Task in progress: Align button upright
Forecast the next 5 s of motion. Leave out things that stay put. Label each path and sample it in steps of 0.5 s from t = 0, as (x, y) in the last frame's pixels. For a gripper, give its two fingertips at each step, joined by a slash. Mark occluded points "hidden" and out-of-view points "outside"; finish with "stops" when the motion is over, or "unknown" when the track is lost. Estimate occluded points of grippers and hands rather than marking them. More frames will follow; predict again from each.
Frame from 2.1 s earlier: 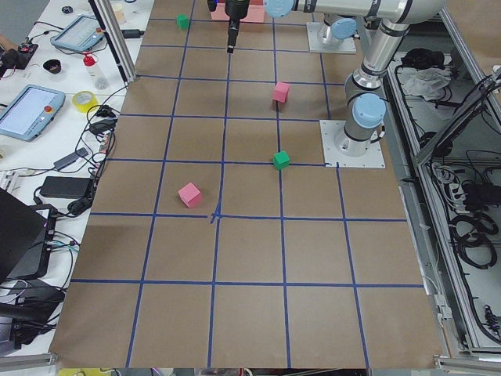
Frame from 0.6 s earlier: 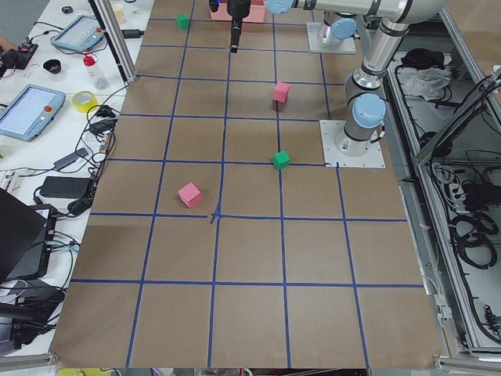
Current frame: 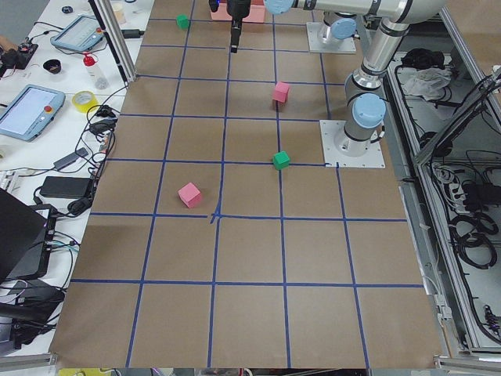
robot's right gripper: outside outside outside outside outside (235, 0)/outside (236, 5)/outside (236, 7)/outside (237, 10)/(238, 0) stops

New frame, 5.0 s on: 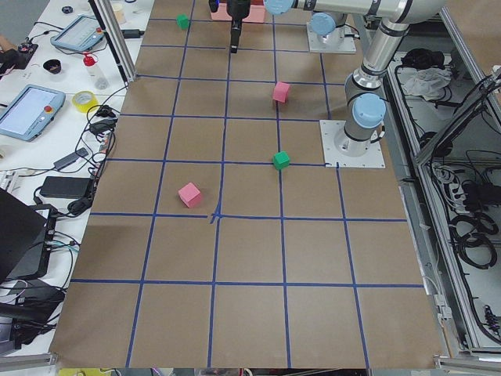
yellow-capped black push button: hidden hidden hidden hidden (218, 39) (216, 62) (214, 76) (212, 80) stops
robot's right gripper: (238, 7)/(238, 3) outside outside (219, 7)/(218, 2) (214, 44)/(213, 39) (212, 69)/(212, 64) (210, 80)/(210, 76) (207, 82)/(207, 77) (209, 82)/(209, 77) (210, 76)/(209, 65) (213, 53)/(212, 43)

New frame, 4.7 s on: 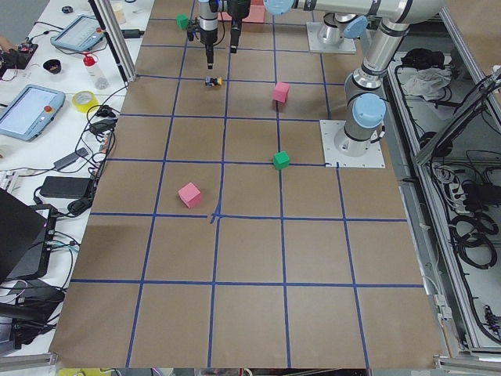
robot's left gripper: (233, 54)/(235, 39) (231, 53)/(233, 38) (221, 57)/(223, 43) (216, 74)/(218, 59) (216, 83)/(217, 68) (217, 86)/(219, 73) (222, 89)/(224, 76) (218, 87)/(220, 74) stops
robot's right gripper: (210, 71)/(209, 60) (217, 40)/(216, 30) (231, 10)/(231, 1) (237, 2)/outside outside outside outside outside outside outside outside

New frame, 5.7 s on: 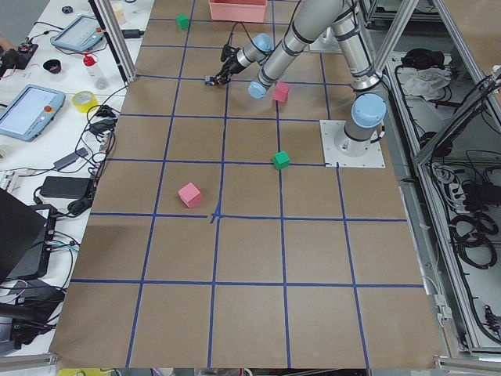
yellow-capped black push button: (213, 81) (207, 73) (210, 70) (215, 68) (218, 67) hidden hidden hidden hidden hidden (225, 73)
robot's left gripper: (215, 85)/(216, 79) (210, 77)/(211, 71) (209, 72)/(209, 66) (218, 67)/(215, 61) (224, 68)/(218, 63) (226, 69)/(220, 65) (228, 71)/(222, 67) (231, 73)/(223, 68) (232, 72)/(217, 62) (221, 72)/(209, 57) (218, 78)/(216, 60)

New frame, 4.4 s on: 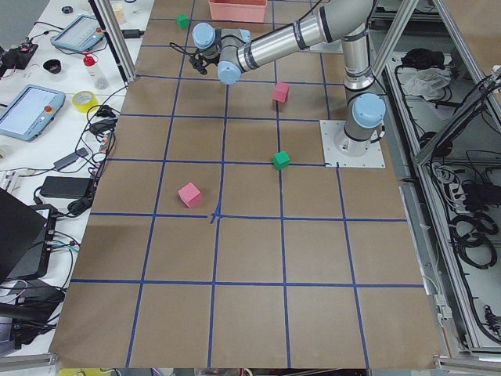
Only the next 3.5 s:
robot's left gripper: (223, 71)/(210, 57) (218, 77)/(213, 59) (223, 69)/(225, 55) (226, 54)/(229, 40) (225, 52)/(229, 37) (228, 53)/(231, 38) (231, 54)/(234, 39) (238, 55)/(239, 39)

